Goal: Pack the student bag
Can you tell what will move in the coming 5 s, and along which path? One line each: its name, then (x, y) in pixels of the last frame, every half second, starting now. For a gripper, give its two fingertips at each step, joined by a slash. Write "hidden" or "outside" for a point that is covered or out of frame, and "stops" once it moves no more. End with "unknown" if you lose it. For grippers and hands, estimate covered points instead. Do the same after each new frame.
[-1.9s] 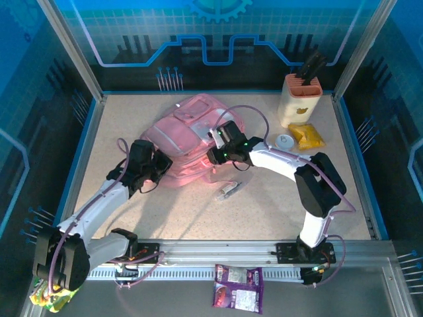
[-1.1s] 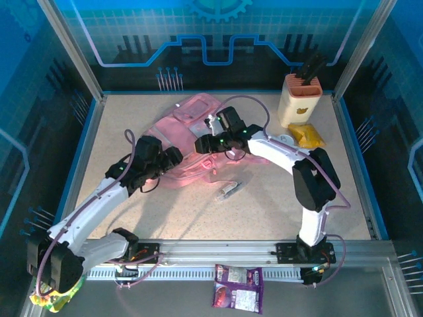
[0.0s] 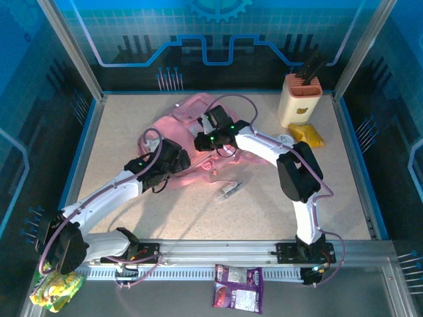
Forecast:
robot's left gripper: (159, 166)/(182, 158) (169, 167)/(192, 158) (175, 166)/(196, 155) (173, 165)/(189, 155) (176, 162)/(182, 159) (179, 162)/(182, 161) (173, 163)/(174, 163) (183, 163)/(183, 163) (203, 162)/(204, 162) (204, 162)/(204, 162) (197, 164)/(197, 164)
robot's right gripper: (196, 147)/(197, 147) (196, 143)/(197, 143) (196, 142)/(196, 142) (194, 140)/(195, 140) (194, 139)/(194, 140) (194, 139)/(195, 140) (199, 138)/(200, 138) (196, 130)/(198, 130) (206, 136)/(214, 140) (201, 146)/(205, 149) (206, 148)/(207, 148)

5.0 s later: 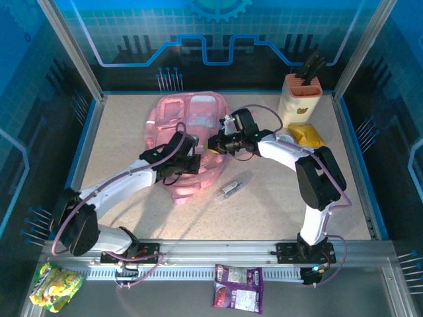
robot's left gripper: (196, 164)/(196, 164) (191, 163)/(191, 163) (208, 159)/(208, 159) (210, 160)/(210, 160) (202, 168)/(202, 168) (185, 172)/(186, 173) (178, 168)/(178, 168) (187, 177)/(198, 178) (173, 179)/(195, 177) stops
robot's right gripper: (206, 147)/(207, 148) (204, 132)/(207, 133) (216, 139)/(224, 143) (210, 145)/(214, 148) (215, 143)/(215, 143) (217, 140)/(217, 140) (217, 139)/(217, 139) (225, 152)/(238, 153) (224, 195)/(247, 190) (222, 197)/(246, 194) (235, 201)/(259, 199)

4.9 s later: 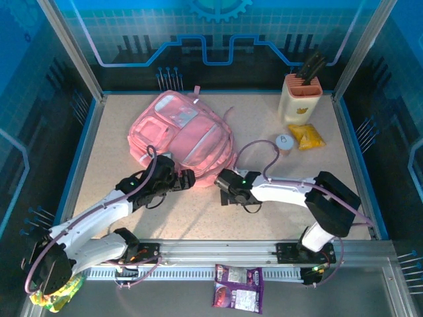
clear plastic stationery case: hidden hidden hidden hidden hidden (252, 166) (247, 161) (236, 155) (224, 142) (211, 136) hidden
robot's left gripper: (168, 180)/(190, 176) (173, 178)/(195, 174) (173, 177)/(195, 173) (173, 178)/(195, 174) (174, 166)/(197, 165) (184, 146)/(206, 155) (191, 145)/(209, 157) (193, 141)/(199, 144) (196, 136)/(197, 136) (202, 135)/(203, 135) (201, 134)/(202, 134)
robot's right gripper: (229, 198)/(253, 196) (235, 202)/(259, 201) (237, 200)/(253, 200) (241, 200)/(252, 200) (249, 192)/(258, 192) (250, 180)/(259, 180) (246, 178)/(256, 177) (237, 174)/(246, 173) (220, 159)/(230, 158) (207, 147)/(218, 148) (201, 145)/(206, 147)

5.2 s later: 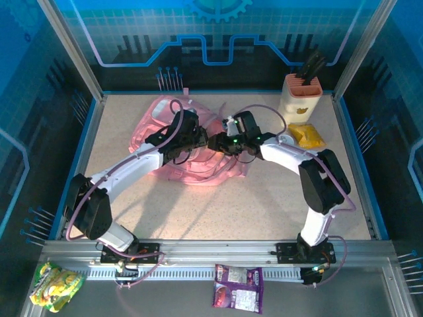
pink backpack: (186, 141) (186, 141) (186, 141) (187, 140) (192, 139) stops
robot's left gripper: (201, 136)/(204, 135) (177, 153)/(190, 146) (174, 165)/(182, 155) (186, 156)/(187, 155) (197, 154)/(197, 154) (197, 153)/(198, 153) (197, 153)/(197, 152) (195, 154)/(195, 154) (188, 157)/(189, 157) (191, 157)/(191, 157) (193, 155)/(193, 155)
robot's right gripper: (207, 146)/(213, 149) (221, 152)/(232, 153) (209, 170)/(221, 168) (203, 175)/(213, 172) (200, 167)/(209, 165) (206, 165)/(211, 164) (207, 164)/(208, 164) (218, 165)/(218, 165) (230, 158)/(231, 158) (205, 174)/(210, 171) (202, 174)/(211, 168)

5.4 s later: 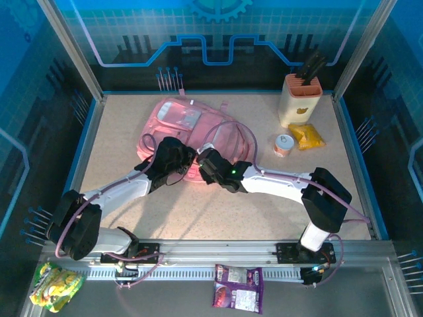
robot's left gripper: (196, 154)/(196, 153) (197, 153)/(197, 152) (196, 154)/(196, 153) (187, 155)/(187, 155) (179, 154)/(180, 153) (171, 153)/(179, 144) (185, 168)/(189, 162) (171, 158)/(171, 158) (163, 160)/(170, 148) (189, 161)/(192, 154) (179, 157)/(179, 157)
robot's right gripper: (205, 168)/(212, 164) (206, 163)/(209, 161) (210, 163)/(211, 163) (226, 157)/(226, 156) (215, 166)/(216, 166) (200, 172)/(201, 172) (201, 173)/(201, 172) (221, 162)/(221, 162) (211, 165)/(212, 165) (212, 166)/(212, 166) (216, 157)/(217, 157)

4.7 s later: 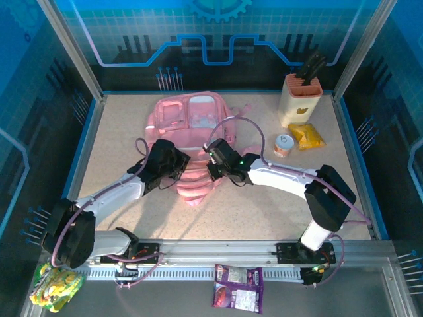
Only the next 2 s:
robot's left gripper: (188, 159)/(188, 159) (178, 156)/(178, 155) (170, 159)/(180, 149) (117, 165)/(138, 154) (127, 154)/(149, 149)
robot's right gripper: (213, 165)/(214, 165) (216, 152)/(216, 152) (219, 146)/(233, 139) (293, 146)/(317, 151) (275, 147)/(298, 144)

